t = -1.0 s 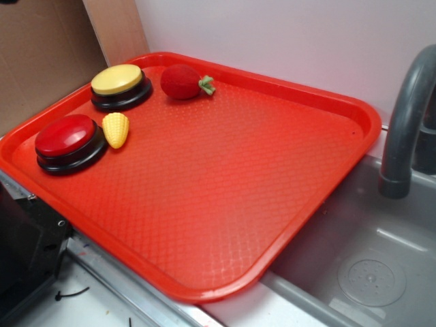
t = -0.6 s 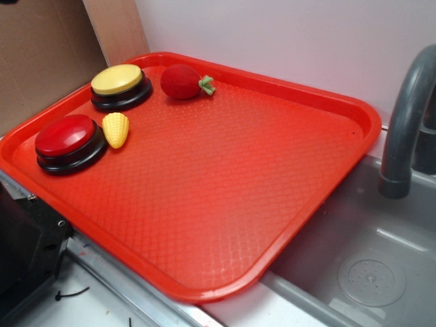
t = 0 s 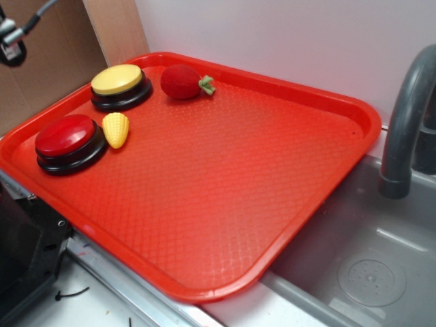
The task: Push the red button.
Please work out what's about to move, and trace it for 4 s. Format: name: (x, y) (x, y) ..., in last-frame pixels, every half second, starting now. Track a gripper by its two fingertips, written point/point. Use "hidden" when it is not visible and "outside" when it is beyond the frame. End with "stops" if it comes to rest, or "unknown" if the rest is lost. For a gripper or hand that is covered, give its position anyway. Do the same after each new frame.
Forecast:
robot's right gripper: outside/(17, 55) (23, 105)/(52, 122) (46, 118)/(73, 137) (52, 124)/(78, 143) (53, 113)/(79, 132) (57, 121)/(83, 140) (49, 115)/(75, 134) (27, 86)/(56, 106) (17, 73)/(47, 94)

